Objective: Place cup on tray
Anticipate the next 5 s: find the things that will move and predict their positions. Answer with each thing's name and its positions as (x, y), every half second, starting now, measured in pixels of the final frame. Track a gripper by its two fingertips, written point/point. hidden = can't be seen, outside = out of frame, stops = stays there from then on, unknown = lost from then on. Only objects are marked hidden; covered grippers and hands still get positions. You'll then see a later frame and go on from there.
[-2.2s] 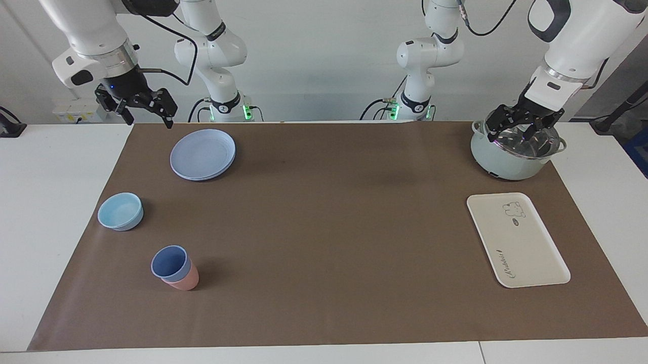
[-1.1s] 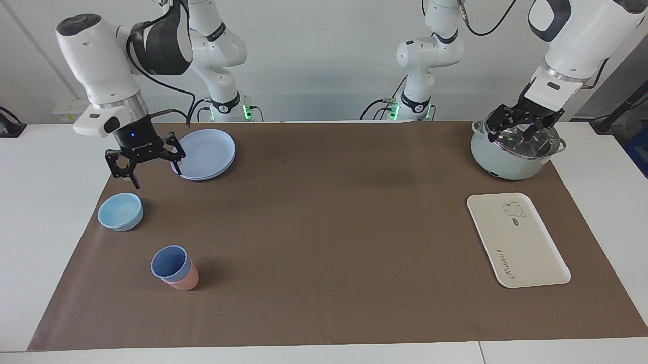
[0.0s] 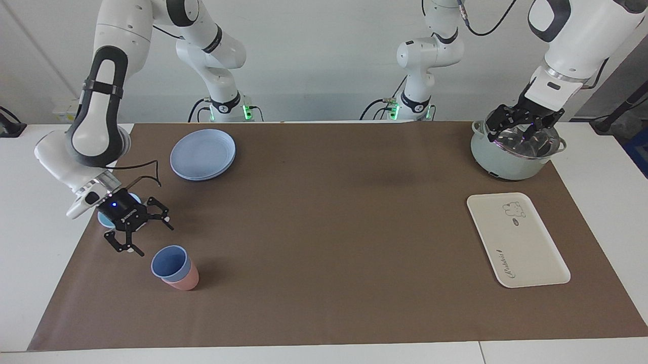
blue cup: (175, 268) (175, 268) (175, 268) (175, 268) (176, 268) (180, 269) (208, 242) (264, 208) (292, 195) (303, 181) (313, 166)
pink cup: (180, 273) (180, 273) (180, 273) (180, 273) (181, 273) (185, 274) (210, 247) (262, 211) (285, 197) (293, 182) (299, 166)
robot's left gripper: (493, 138)/(526, 137) (493, 138)/(526, 137) (493, 138)/(526, 137) (493, 138)/(526, 137) (493, 138)/(526, 137) (493, 138)/(526, 137) (493, 138)/(526, 137) (493, 138)/(526, 137) (493, 138)/(526, 137) (493, 138)/(526, 137) (465, 143)/(498, 142)
robot's right gripper: (145, 255)/(172, 231) (155, 269)/(181, 245) (159, 275)/(185, 250) (166, 283)/(192, 257) (168, 285)/(194, 261) (173, 288)/(198, 265) (199, 262)/(224, 238) (251, 221)/(277, 202) (275, 210)/(299, 193) (290, 192)/(311, 176) (291, 176)/(313, 161)

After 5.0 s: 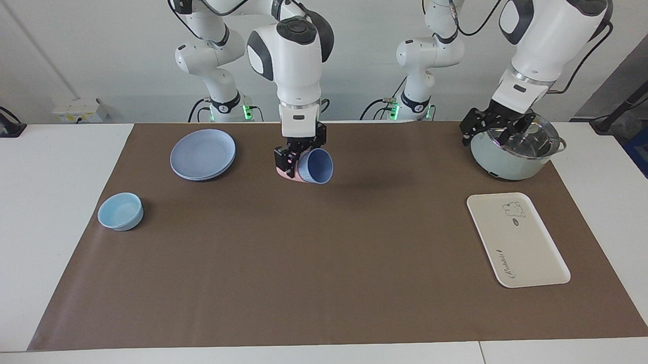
blue cup: (313, 166) (316, 167) (318, 167) (318, 167) (319, 167) (321, 168) (341, 169) (431, 192) (526, 202) (539, 219) (531, 236)
pink cup: (299, 166) (302, 167) (303, 167) (303, 167) (304, 167) (305, 167) (306, 169) (298, 180) (253, 212) (197, 238) (183, 247)
robot's left gripper: (466, 143)/(499, 142) (413, 165)/(434, 165) (351, 179)/(370, 180) (319, 164)/(340, 168) (333, 173)/(337, 173) (335, 173)/(338, 173) (354, 171)/(356, 171) (455, 194)/(457, 194) (552, 199)/(554, 199) (559, 213)/(561, 213) (546, 234)/(549, 234)
robot's right gripper: (291, 176)/(313, 161) (297, 176)/(318, 161) (297, 176)/(318, 161) (297, 176)/(318, 162) (299, 177)/(319, 162) (300, 177)/(320, 162) (299, 178)/(320, 164) (288, 189)/(312, 174) (237, 227)/(266, 208) (186, 250)/(211, 228) (168, 256)/(192, 235)

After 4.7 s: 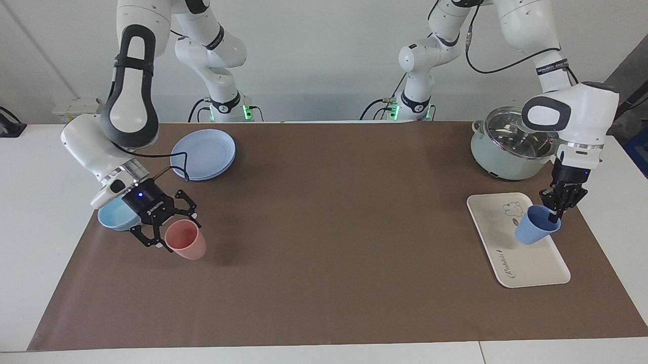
blue cup: (537, 224) (530, 240) stops
pink cup: (185, 240) (182, 250) stops
robot's left gripper: (556, 220)/(558, 220) (547, 236)/(556, 234) (547, 215)/(569, 215) (527, 169)/(560, 170) (509, 143)/(547, 142) (503, 131)/(538, 129) (495, 130)/(530, 130) (494, 129)/(529, 129) (497, 133)/(532, 133) (492, 145)/(526, 145) (488, 142)/(522, 142)
robot's right gripper: (175, 251)/(200, 229) (172, 261)/(195, 240) (170, 262)/(193, 242) (168, 262)/(192, 241) (151, 245)/(181, 221) (140, 207)/(174, 186) (163, 164)/(201, 160) (131, 128)/(169, 130) stops

